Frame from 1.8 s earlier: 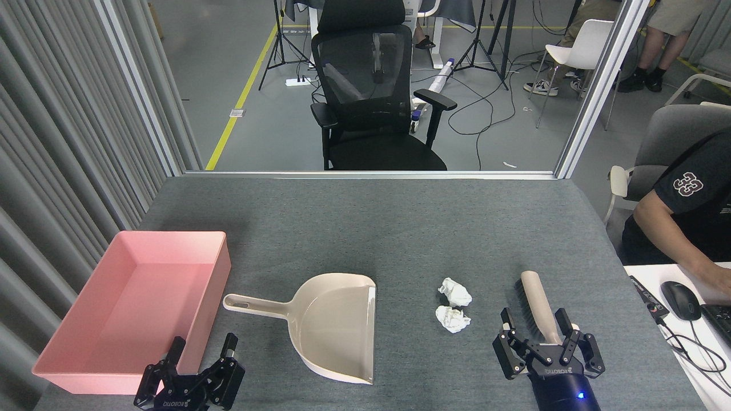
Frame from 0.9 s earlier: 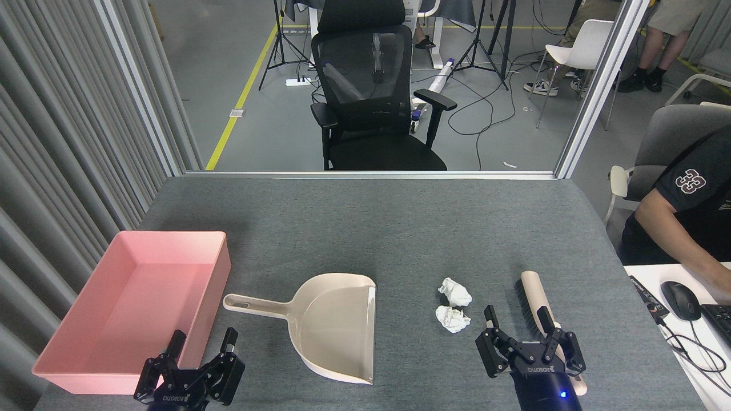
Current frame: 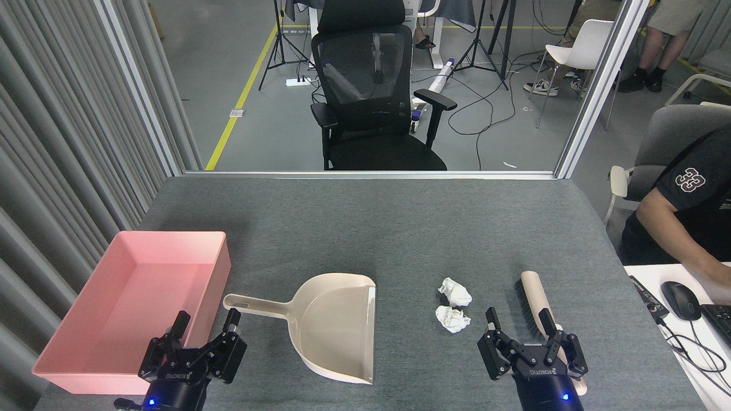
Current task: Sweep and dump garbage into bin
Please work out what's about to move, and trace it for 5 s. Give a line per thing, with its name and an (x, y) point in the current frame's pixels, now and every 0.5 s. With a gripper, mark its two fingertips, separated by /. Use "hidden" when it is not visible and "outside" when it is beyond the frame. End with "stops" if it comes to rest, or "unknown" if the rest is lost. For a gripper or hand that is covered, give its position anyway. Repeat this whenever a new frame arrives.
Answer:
robot's left gripper: (187, 311)/(232, 308) (214, 306)/(230, 287) (234, 309)/(243, 286) (249, 309)/(258, 288) stops
robot's right gripper: (544, 309)/(494, 309) (628, 353)/(572, 351) (629, 373)/(577, 369) (628, 373)/(575, 369) (609, 367)/(559, 364) (603, 369)/(556, 366) (588, 369)/(549, 367) (582, 366)/(555, 365) (587, 364)/(560, 364) (583, 363)/(560, 363) (575, 362)/(559, 362)

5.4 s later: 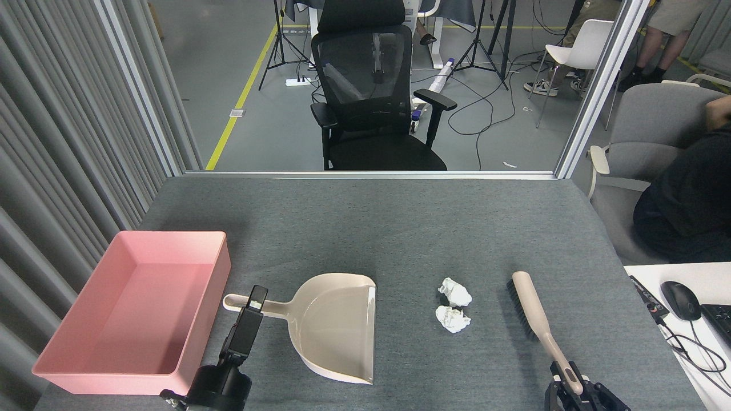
beige hand brush: (539, 323) (536, 317) (533, 312) (532, 311) (529, 311) (528, 311) (529, 311) (526, 313) (501, 317) (433, 320) (388, 317)
crumpled white paper ball: (455, 292) (455, 292) (455, 292) (455, 292) (455, 292) (455, 292) (455, 292) (455, 292) (446, 291) (398, 288) (335, 288)
crumpled white paper ball: (452, 319) (452, 319) (452, 319) (452, 319) (452, 319) (452, 319) (452, 319) (452, 319) (446, 318) (397, 323) (320, 333)
robot's left gripper: (250, 309)/(260, 288) (260, 321)/(271, 298) (262, 323)/(277, 301) (252, 319)/(266, 295) (250, 313)/(262, 287) (245, 310)/(253, 289) (241, 303)/(244, 292) (252, 297)/(252, 294) stops
robot's right gripper: (565, 362)/(561, 362) (563, 358)/(561, 358) (561, 353)/(560, 353) (558, 353)/(556, 353) (554, 353)/(553, 353) (554, 353)/(552, 353) (555, 352)/(552, 352) (554, 355)/(551, 356) (532, 357)/(532, 357) (460, 356)/(460, 356) (383, 356)/(383, 356)

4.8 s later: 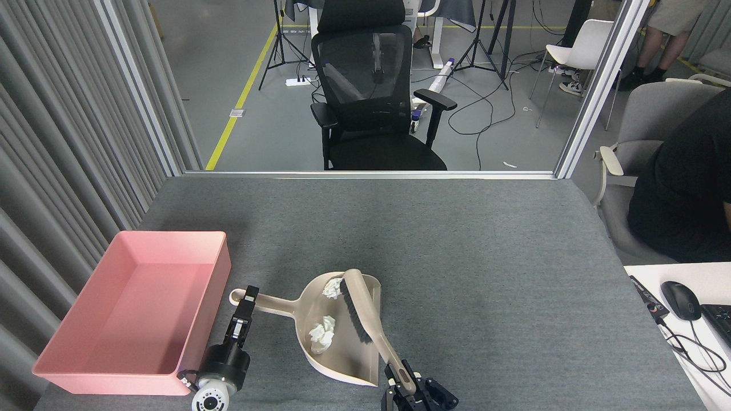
beige dustpan: (329, 324) (329, 324) (325, 313) (311, 291) (239, 256) (152, 252) (102, 273) (83, 278) (76, 270) (68, 236) (222, 245)
beige hand brush: (370, 322) (427, 306) (479, 309) (500, 320) (500, 324) (497, 323) (496, 323) (496, 323) (495, 324) (496, 323) (504, 322)
crumpled white paper ball: (336, 288) (332, 289) (325, 279) (311, 258) (248, 223) (167, 219) (123, 238) (119, 246) (175, 269) (196, 266) hidden
crumpled white paper ball: (322, 333) (316, 333) (310, 323) (296, 302) (223, 270) (137, 269) (89, 290) (81, 296) (167, 307) (196, 299) (196, 299)
robot's left gripper: (253, 292)/(254, 289) (253, 292)/(254, 290) (249, 286)/(250, 283) (233, 266)/(233, 263) (151, 241)/(150, 238) (48, 242)/(46, 238) outside outside outside outside (127, 212)/(128, 209)
robot's right gripper: (395, 362)/(395, 362) (432, 342)/(432, 342) (516, 360)/(516, 360) (524, 363)/(524, 363) (527, 368)/(526, 368) (523, 365)/(522, 365) (523, 366)/(521, 367) (522, 367)/(520, 367) (521, 368)/(520, 368) (522, 368)/(520, 368) (529, 365)/(527, 365)

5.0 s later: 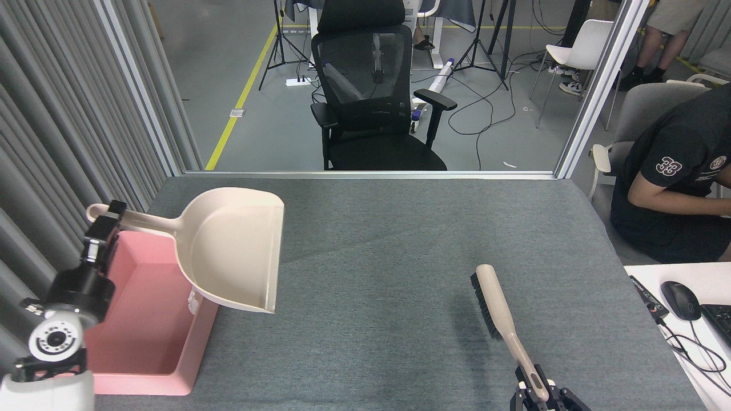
beige dustpan: (220, 244) (331, 301) (339, 313) stops
beige hand brush: (504, 322) (507, 321) (504, 320) (496, 316) (492, 316) (495, 326) (498, 337) stops
robot's left gripper: (126, 211)/(126, 208) (251, 263)/(252, 260) (261, 288)/(261, 285) (258, 295)/(258, 282) (258, 316)/(261, 289) (233, 335)/(241, 309) (222, 316)/(243, 298) (184, 302)/(230, 298) (178, 323)/(223, 323) (133, 343)/(185, 337) (162, 335)/(213, 332)
robot's right gripper: (529, 365)/(527, 365) (535, 363)/(532, 364) (532, 362)/(529, 362) (522, 358)/(519, 358) (524, 359)/(512, 360) (534, 362)/(506, 365) (546, 351)/(499, 355) (553, 297)/(503, 299) (505, 300)/(456, 307) (500, 306)/(451, 312) (484, 313)/(435, 317)

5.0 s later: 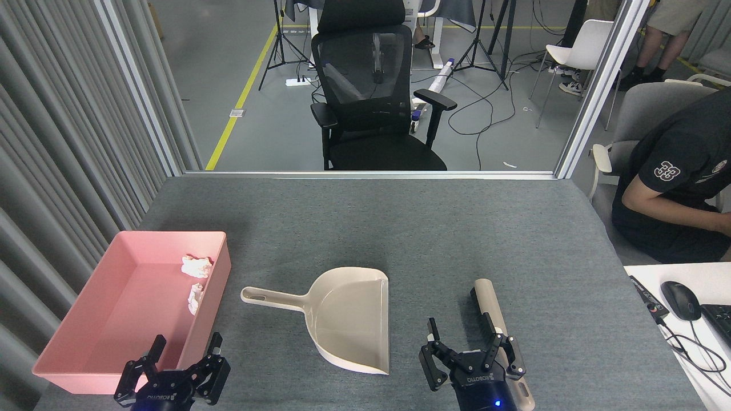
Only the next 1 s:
robot's right gripper: (484, 312)/(435, 317) (495, 331)/(445, 335) (498, 330)/(448, 333)

